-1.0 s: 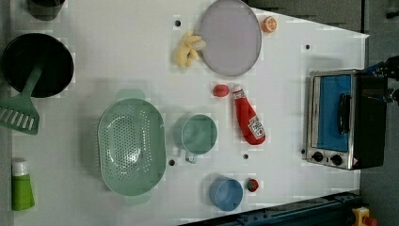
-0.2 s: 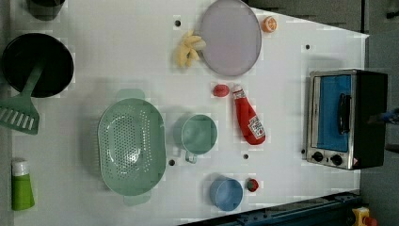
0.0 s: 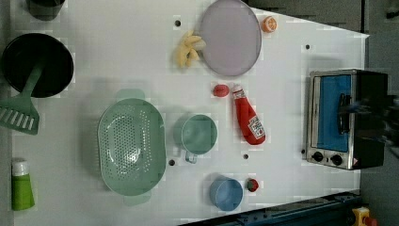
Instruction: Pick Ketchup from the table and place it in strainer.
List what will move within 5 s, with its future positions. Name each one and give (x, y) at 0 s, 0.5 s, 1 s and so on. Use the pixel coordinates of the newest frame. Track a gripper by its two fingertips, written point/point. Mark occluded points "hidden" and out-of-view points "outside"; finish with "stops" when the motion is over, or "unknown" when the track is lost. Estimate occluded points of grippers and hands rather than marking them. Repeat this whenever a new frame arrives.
red ketchup bottle: (249, 118) (249, 118) (249, 118) (249, 118) (250, 119) (261, 119) (295, 106) (269, 111) (190, 137) (152, 144) (130, 144)
black two-finger gripper: (339, 111)/(357, 125) (274, 114)/(296, 124) (255, 117)/(278, 118) (244, 120)/(266, 119) (236, 127)/(259, 125) (248, 127)/(270, 125) (279, 116)/(306, 118) (251, 124)/(280, 129) (172, 151)/(201, 155) (134, 156)/(162, 158) (131, 153)/(159, 154)

